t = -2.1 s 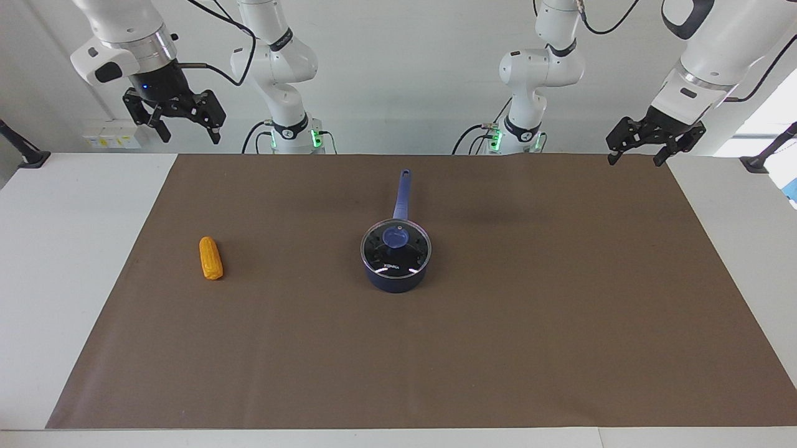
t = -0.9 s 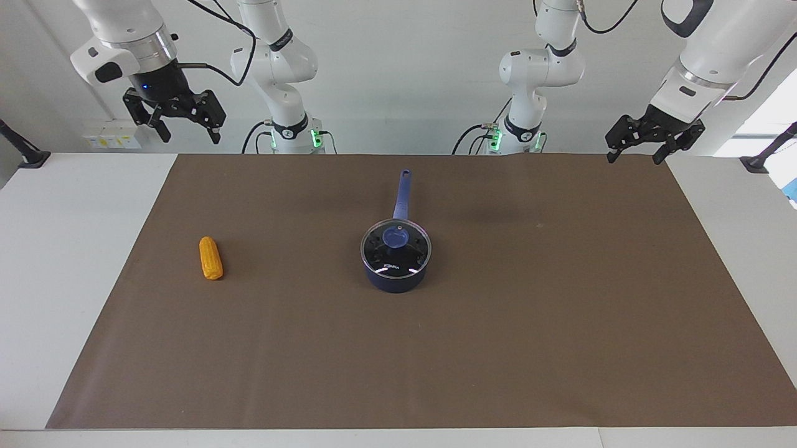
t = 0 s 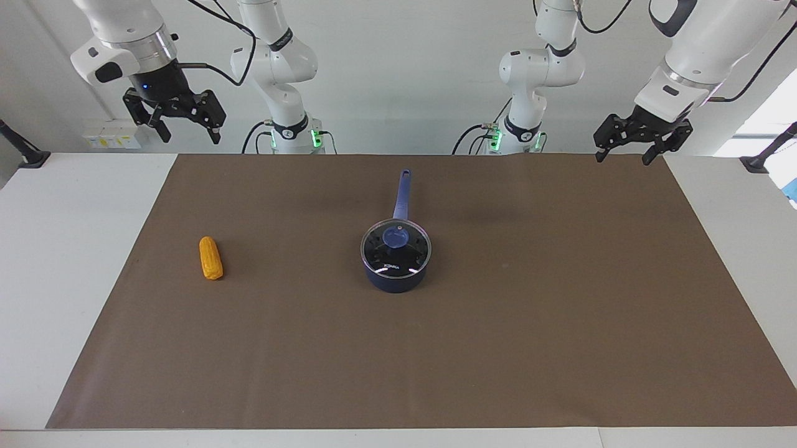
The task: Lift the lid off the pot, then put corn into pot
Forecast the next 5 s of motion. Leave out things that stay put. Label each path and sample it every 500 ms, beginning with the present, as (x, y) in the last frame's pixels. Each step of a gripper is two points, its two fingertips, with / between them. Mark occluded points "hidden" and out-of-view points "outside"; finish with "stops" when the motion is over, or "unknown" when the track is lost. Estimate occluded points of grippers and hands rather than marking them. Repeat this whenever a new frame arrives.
robot's left gripper: (559, 153)/(602, 161) (552, 149)/(594, 160) (533, 149)/(575, 161) (506, 171)/(545, 184) (456, 202)/(493, 209) (403, 209)/(440, 211) (378, 226)/(414, 224) (377, 239)/(412, 235) (378, 239)/(410, 236) stops
robot's right gripper: (171, 139)/(217, 140) (173, 140)/(218, 142) (182, 176)/(226, 177) (174, 227)/(216, 221) (173, 259)/(211, 247) (189, 273)/(224, 260) (189, 270)/(223, 256) (187, 268)/(216, 255) (195, 270)/(222, 257) (202, 269)/(216, 263) (193, 258)/(208, 253)

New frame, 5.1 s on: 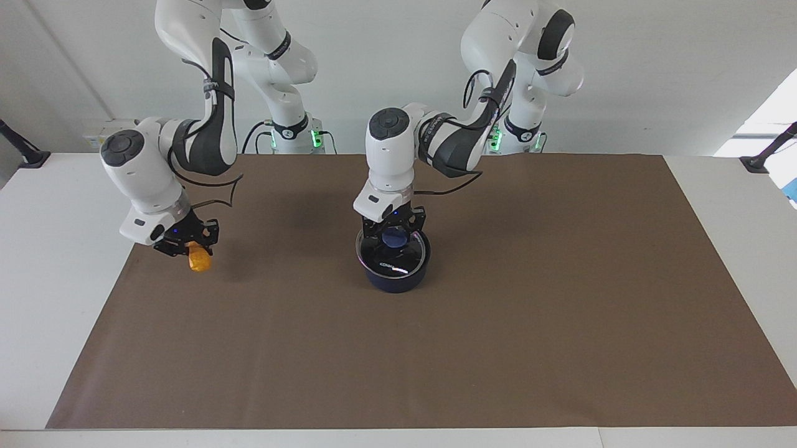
yellow corn cob: (196, 253) (198, 248) (218, 246) (234, 247) (294, 252) (356, 258) (382, 258) (393, 258) stops
glass lid with blue knob: (391, 248) (391, 248) (403, 242) (432, 242) (501, 250) (550, 258) stops
robot's left gripper: (383, 243)/(406, 239) (383, 239)/(407, 236) (400, 233)/(424, 228) (464, 238)/(489, 233) (519, 248)/(543, 246) (545, 252)/(567, 251) (540, 252)/(569, 252) (549, 250)/(585, 250) (565, 231)/(604, 230) (611, 213)/(652, 211) (616, 181)/(660, 180)
robot's right gripper: (192, 254)/(208, 249) (208, 248)/(224, 245) (219, 248)/(236, 246) (252, 247)/(269, 247) (311, 246)/(327, 248) (365, 257)/(380, 260) (388, 257)/(402, 258) (385, 256)/(400, 258) (386, 259)/(400, 261) (376, 256)/(411, 260) (370, 255)/(406, 259)

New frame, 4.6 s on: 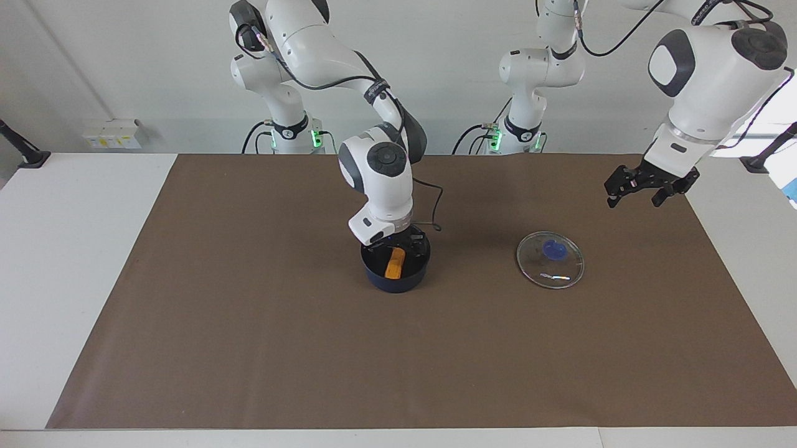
robot's left gripper: (613, 205)/(655, 204) (618, 178)/(661, 177) (615, 174)/(658, 173) stops
robot's right gripper: (377, 256)/(411, 260) (359, 253)/(395, 259) (284, 242)/(322, 250) (239, 208)/(280, 214) (227, 196)/(267, 202) (206, 184)/(247, 188) (195, 154)/(238, 158) (186, 150)/(230, 154) (174, 150)/(218, 154) (174, 146)/(218, 149) (165, 145)/(210, 150)

